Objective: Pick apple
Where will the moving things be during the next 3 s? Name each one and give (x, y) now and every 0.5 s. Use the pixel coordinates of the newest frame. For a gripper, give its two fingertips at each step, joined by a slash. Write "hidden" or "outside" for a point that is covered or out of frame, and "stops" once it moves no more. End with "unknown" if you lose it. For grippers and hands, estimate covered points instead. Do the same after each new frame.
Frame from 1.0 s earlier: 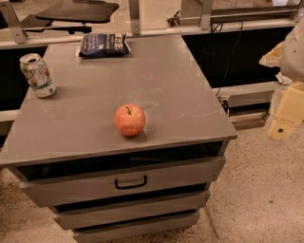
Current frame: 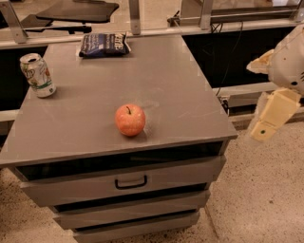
robot gripper: (247, 143)/(247, 68) (203, 143)/(208, 75) (162, 145)/(171, 83) (139, 147)/(150, 88) (124, 148)/(138, 91) (116, 143)/(127, 100) (114, 133)/(121, 107)

